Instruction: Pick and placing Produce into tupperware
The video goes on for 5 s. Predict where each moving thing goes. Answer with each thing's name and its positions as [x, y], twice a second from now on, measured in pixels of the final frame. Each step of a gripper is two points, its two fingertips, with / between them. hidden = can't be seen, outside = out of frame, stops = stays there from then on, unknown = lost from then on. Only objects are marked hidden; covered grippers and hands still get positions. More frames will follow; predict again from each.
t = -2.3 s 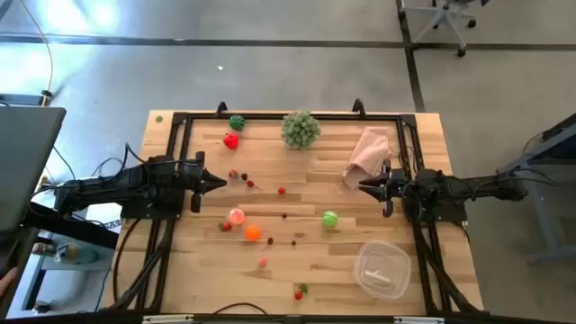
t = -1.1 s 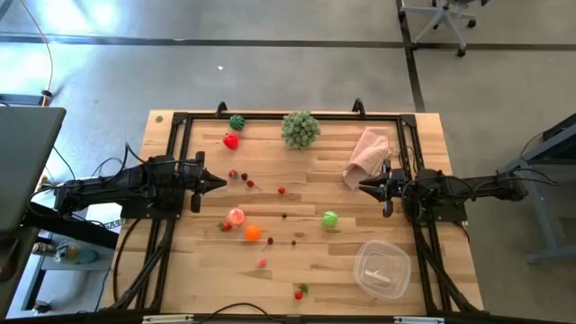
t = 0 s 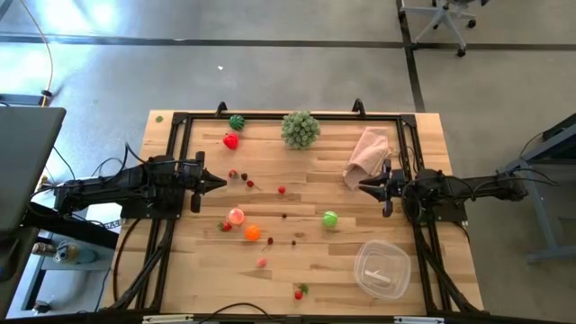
robot's left gripper: [227, 183]/[227, 184] [227, 183]/[227, 184] [225, 187]/[225, 188] [226, 185]/[226, 185] [227, 174]/[227, 174] [220, 183]/[220, 183] [233, 185]/[233, 186] [233, 198]/[232, 199] [233, 204]/[233, 205] stops
robot's right gripper: [358, 187]/[358, 184] [358, 187]/[358, 183] [358, 186]/[358, 182] [359, 186]/[358, 182] [361, 181]/[361, 178] [371, 184]/[370, 180] [345, 196]/[344, 192] [336, 218]/[336, 214] [363, 237]/[365, 234] [370, 255]/[372, 252] [373, 256]/[376, 253]

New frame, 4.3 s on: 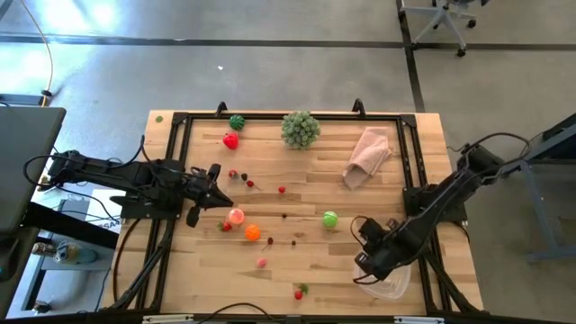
clear plastic container: [383, 269] [383, 269] [381, 264] [372, 239] [364, 214] [353, 197] [339, 193] [332, 192] [317, 191] [309, 191] [305, 192]
robot's right gripper: [366, 248]/[369, 245] [374, 256]/[377, 254] [369, 248]/[371, 246] [360, 224]/[363, 221] [357, 193]/[360, 191] [334, 180]/[337, 178] [316, 190]/[318, 187] [310, 192]/[311, 189] [295, 191]/[296, 188] [288, 191]/[289, 188] [282, 192]/[283, 188]

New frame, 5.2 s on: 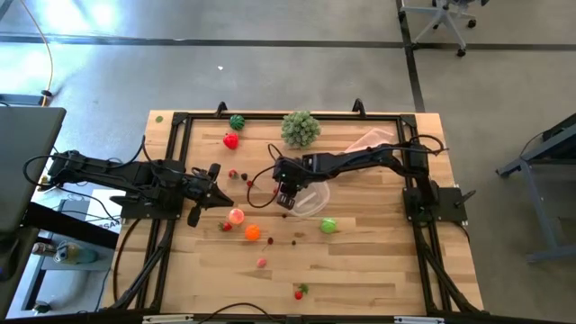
robot's left gripper: [233, 204]/[233, 205] [233, 204]/[233, 205] [233, 204]/[233, 205] [234, 204]/[233, 204] [234, 204]/[233, 204] [234, 204]/[233, 205] [233, 204]/[233, 204] [227, 190]/[227, 191] [226, 183]/[226, 184] stops
robot's right gripper: [281, 192]/[282, 188] [283, 191]/[284, 187] [301, 173]/[302, 169] [336, 183]/[338, 178] [356, 215]/[358, 211] [339, 222]/[340, 218] [337, 226]/[341, 215] [337, 227]/[340, 215] [336, 227]/[339, 215] [332, 231]/[335, 219] [331, 229]/[333, 217]

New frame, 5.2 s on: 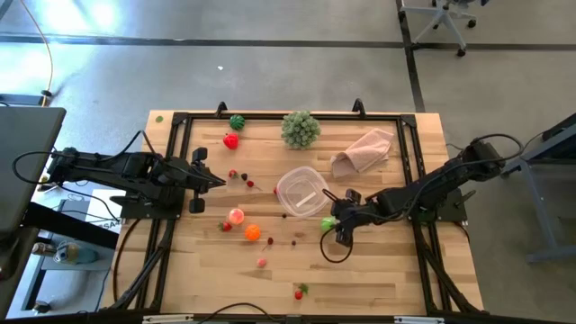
light green toy cabbage: [328, 225] [328, 225] [328, 225] [328, 226] [328, 225] [326, 225] [319, 226] [312, 227] [305, 207] [299, 189] [298, 190]
robot's right gripper: [330, 227]/[333, 215] [330, 228]/[333, 217] [329, 231]/[334, 216] [325, 234]/[330, 219] [322, 232]/[326, 218] [323, 231]/[327, 219] [322, 232]/[326, 220] [314, 237]/[316, 224] [293, 207]/[294, 192] [292, 198]/[293, 185] [295, 196]/[297, 184]

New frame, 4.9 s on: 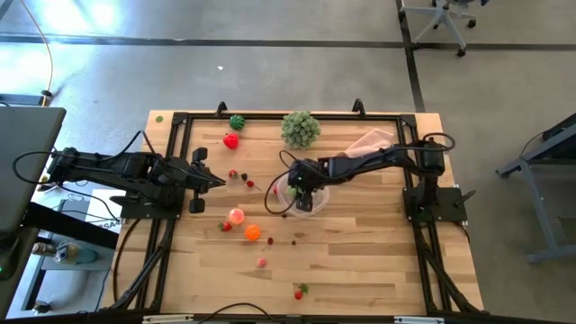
robot's right gripper: [295, 197]/[296, 185] [294, 195]/[296, 182] [294, 195]/[296, 181] [294, 196]/[296, 181] [294, 219]/[293, 202] [303, 286]/[297, 265] [300, 284]/[297, 264] [301, 287]/[298, 267] [307, 302]/[301, 284] [303, 297]/[297, 279] [305, 303]/[298, 285]

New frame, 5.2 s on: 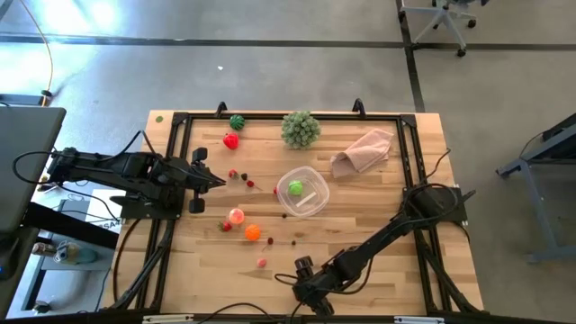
robot's right gripper: [305, 305]/[297, 288] [303, 302]/[296, 286] [302, 302]/[297, 291] [301, 300]/[298, 292] [301, 299]/[298, 292] [300, 276]/[298, 269] [298, 223]/[298, 216] [304, 186]/[305, 180] [309, 188]/[310, 182] stops

